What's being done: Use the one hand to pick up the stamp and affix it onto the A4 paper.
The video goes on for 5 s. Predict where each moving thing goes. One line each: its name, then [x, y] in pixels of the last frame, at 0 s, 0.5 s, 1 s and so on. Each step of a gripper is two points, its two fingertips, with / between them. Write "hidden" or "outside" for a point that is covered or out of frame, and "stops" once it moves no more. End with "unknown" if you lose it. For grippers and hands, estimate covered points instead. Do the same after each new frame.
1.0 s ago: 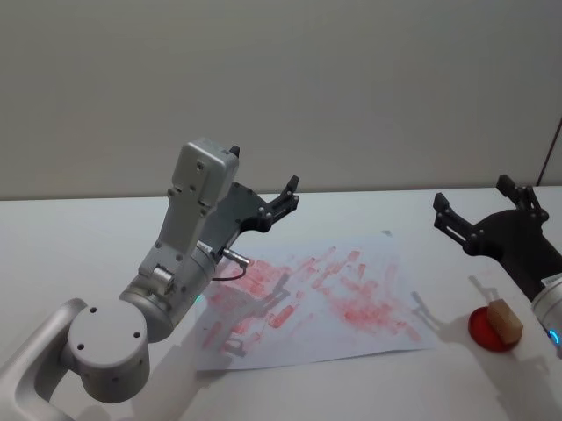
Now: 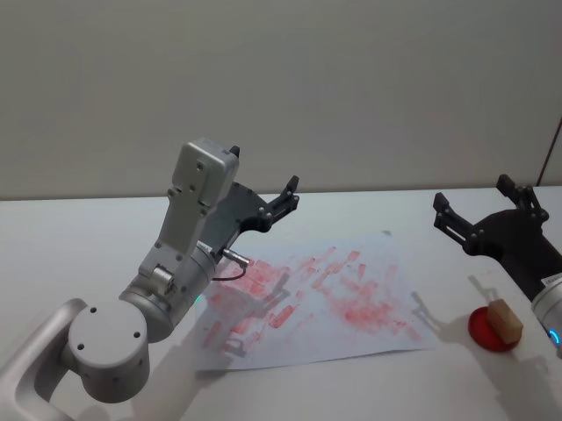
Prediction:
wooden stamp: [504, 321] [504, 321] [504, 321] [504, 321] [504, 321] [504, 321] [503, 319] [500, 309] [497, 299] [472, 269] [416, 256]
robot's right gripper: [438, 201]/[498, 183] [440, 202]/[500, 184] [471, 227]/[533, 211] [488, 267]/[551, 252] [486, 305]/[546, 290] [481, 322]/[539, 306] [477, 324]/[528, 309] [488, 321]/[513, 313] [494, 313]/[507, 309] [466, 268]/[479, 263] [407, 253]/[418, 247]

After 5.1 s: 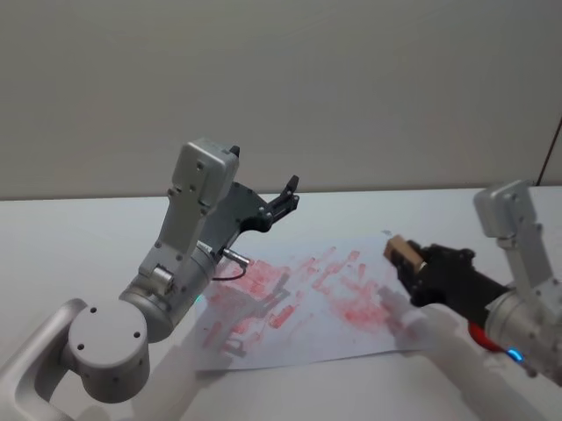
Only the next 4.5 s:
wooden stamp: [404, 255] [367, 292] [357, 302] [357, 273] [400, 217] [466, 238] [509, 292] [520, 321] [515, 318] [514, 318]
robot's right gripper: [397, 257]/[408, 251] [360, 294]/[369, 287] [350, 306]/[359, 298] [351, 274]/[359, 266] [390, 219]/[401, 212] [460, 236]/[472, 231] [504, 296]/[516, 292] [513, 324]/[525, 319] [502, 319]/[518, 313] [487, 321]/[526, 305]

